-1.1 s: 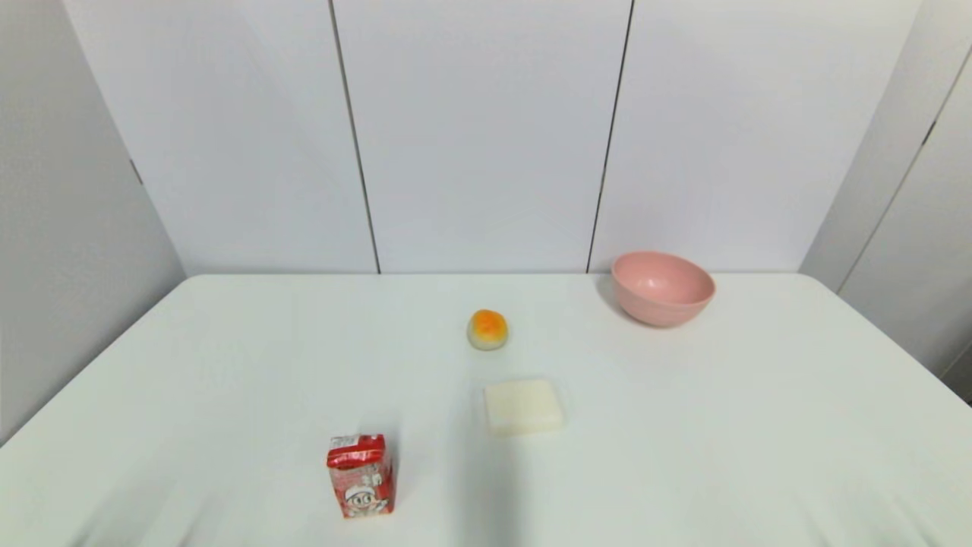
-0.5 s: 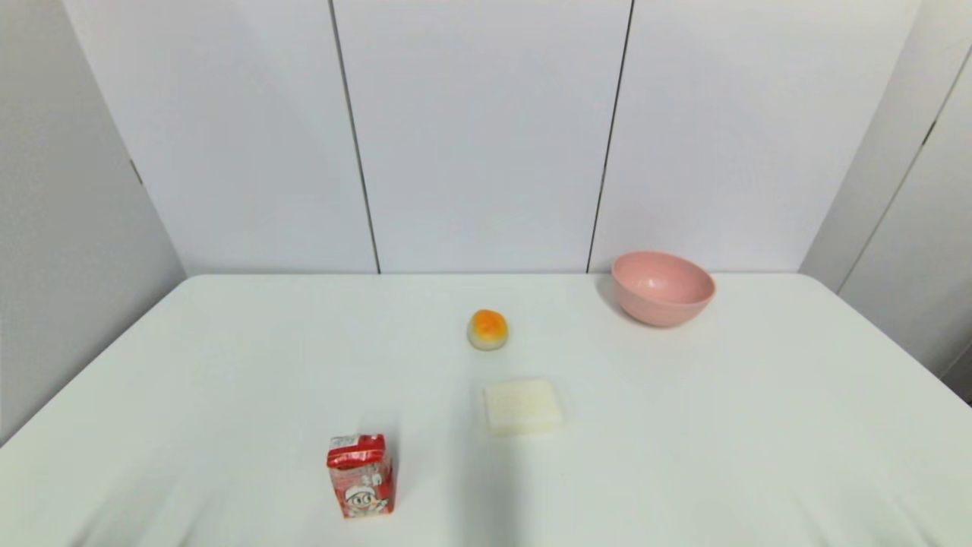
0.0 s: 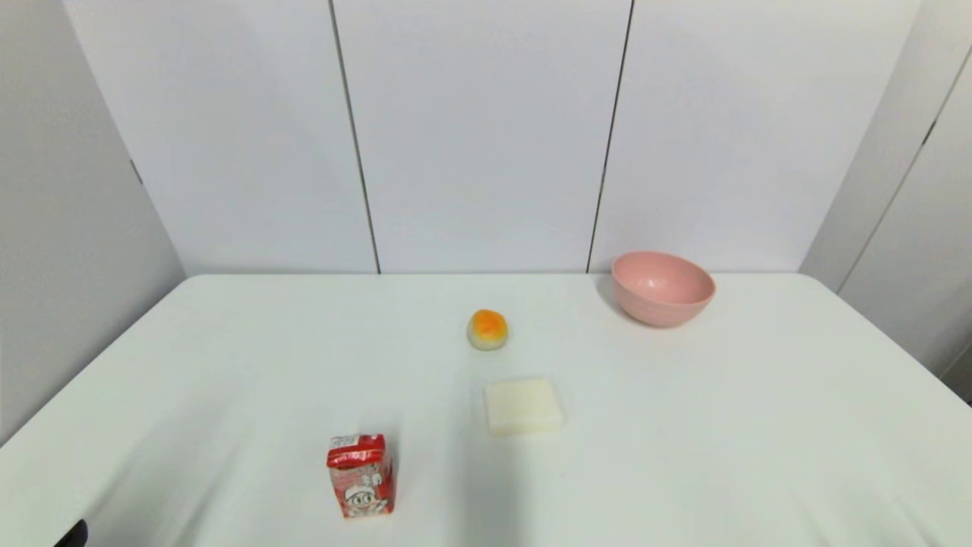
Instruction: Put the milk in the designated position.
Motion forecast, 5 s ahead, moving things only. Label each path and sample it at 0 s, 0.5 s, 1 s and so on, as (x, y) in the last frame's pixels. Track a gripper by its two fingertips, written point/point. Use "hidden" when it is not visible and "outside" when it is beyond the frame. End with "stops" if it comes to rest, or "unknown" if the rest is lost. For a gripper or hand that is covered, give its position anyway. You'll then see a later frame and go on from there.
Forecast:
red milk carton: (361, 476) (361, 476) (361, 476) (361, 476) (361, 476) (369, 436) (378, 391) (387, 346) (531, 294) (636, 297) (670, 314)
robot's left gripper: outside/(89, 526) (167, 356)/(234, 426) (328, 386)/(332, 482) (370, 415)/(365, 509) (383, 410)/(379, 495) (381, 444)/(379, 487) (378, 462)/(377, 478) (397, 352)/(398, 365) (538, 279)/(545, 290) (649, 292)/(659, 303) (674, 298)/(685, 307)

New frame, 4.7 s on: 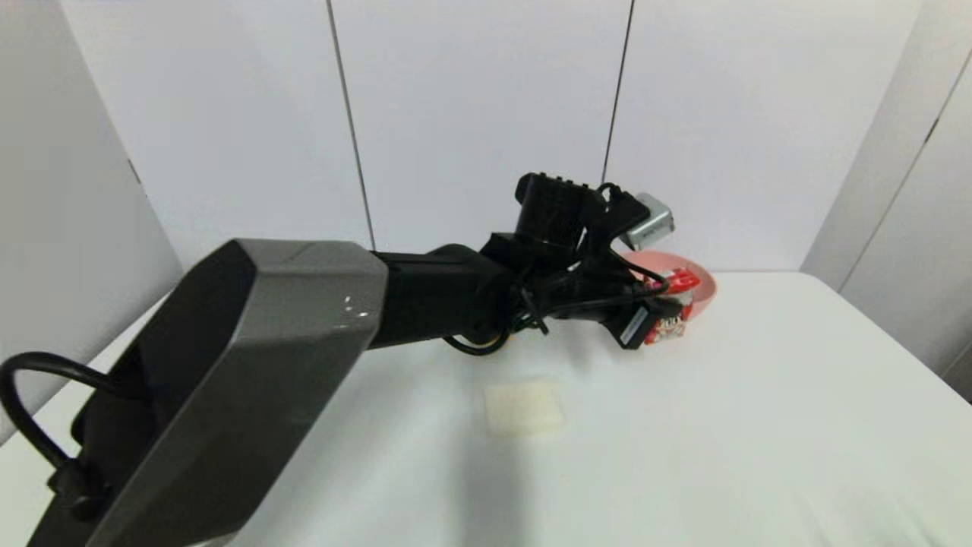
red milk carton: (667, 305) (674, 321) (681, 337) (687, 351) stops
robot's left gripper: (665, 298)/(675, 308) (677, 305)/(687, 314) (677, 327)/(688, 337) (670, 319)/(699, 345) (658, 318)/(704, 358) (608, 337)/(669, 394) (405, 387)/(454, 461) (187, 333)/(260, 390) outside/(112, 481) outside outside

